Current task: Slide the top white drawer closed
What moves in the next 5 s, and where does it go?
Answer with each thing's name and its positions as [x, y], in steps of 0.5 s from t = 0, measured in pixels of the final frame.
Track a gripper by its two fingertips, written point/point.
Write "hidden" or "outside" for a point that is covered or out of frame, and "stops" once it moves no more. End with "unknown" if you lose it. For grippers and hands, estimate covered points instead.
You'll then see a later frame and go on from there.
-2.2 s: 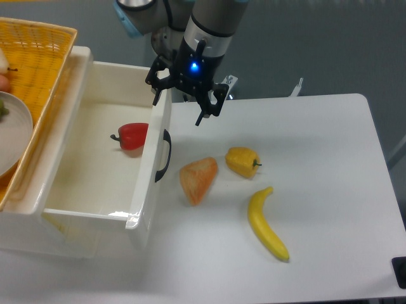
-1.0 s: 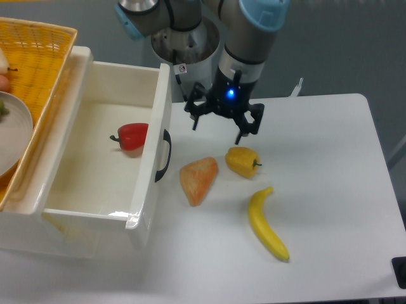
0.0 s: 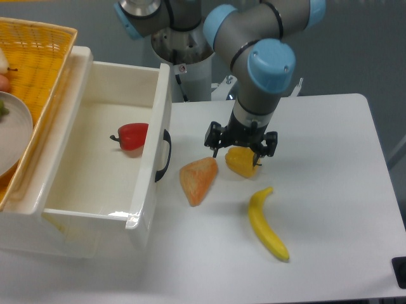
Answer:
white drawer with black handle: [108, 151] [108, 151] [108, 151] [107, 151] [105, 151] [103, 151] [95, 150] [84, 148] [75, 147] [69, 147] [63, 147]
red bell pepper: [133, 136] [133, 136] [133, 136] [132, 136] [130, 137] [128, 137] [120, 137] [108, 134] [98, 132] [91, 132] [85, 131]
gripper: [254, 159]/[218, 154] [238, 175]/[203, 169] [224, 182]/[190, 174] [213, 187]/[180, 178] [208, 187]/[175, 178] [203, 189]/[170, 178] [196, 189]/[162, 177] [185, 184]/[152, 172] [173, 182]/[140, 168] [165, 182]/[132, 167] [157, 182]/[124, 166]

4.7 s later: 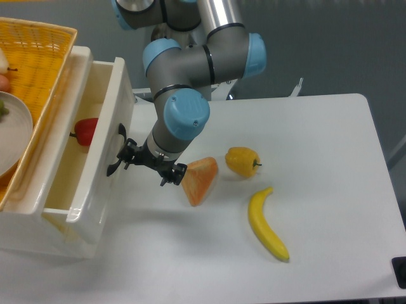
white drawer with black handle: [67, 147] [61, 146] [55, 146] [51, 146] [51, 146] [51, 146] [51, 146] [51, 146] [51, 146] [48, 145] [45, 145]
red bell pepper: [89, 132] [83, 131] [77, 131] [73, 130] [72, 130] [72, 130] [72, 130] [72, 130] [72, 130] hidden hidden
gripper: [162, 182]/[129, 167] [154, 181]/[121, 165] [150, 180]/[116, 163] [142, 177]/[109, 159] [142, 177]/[109, 159] [150, 178]/[116, 161] [172, 176]/[137, 161] [167, 173]/[132, 158] [152, 171]/[118, 155] [145, 170]/[111, 153] [137, 167]/[102, 150]

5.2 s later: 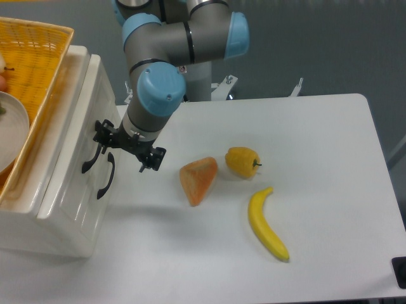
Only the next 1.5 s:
gripper: [139, 168]/[104, 151] [166, 170]/[131, 154] [195, 167]/[162, 146] [240, 159]/[212, 135]

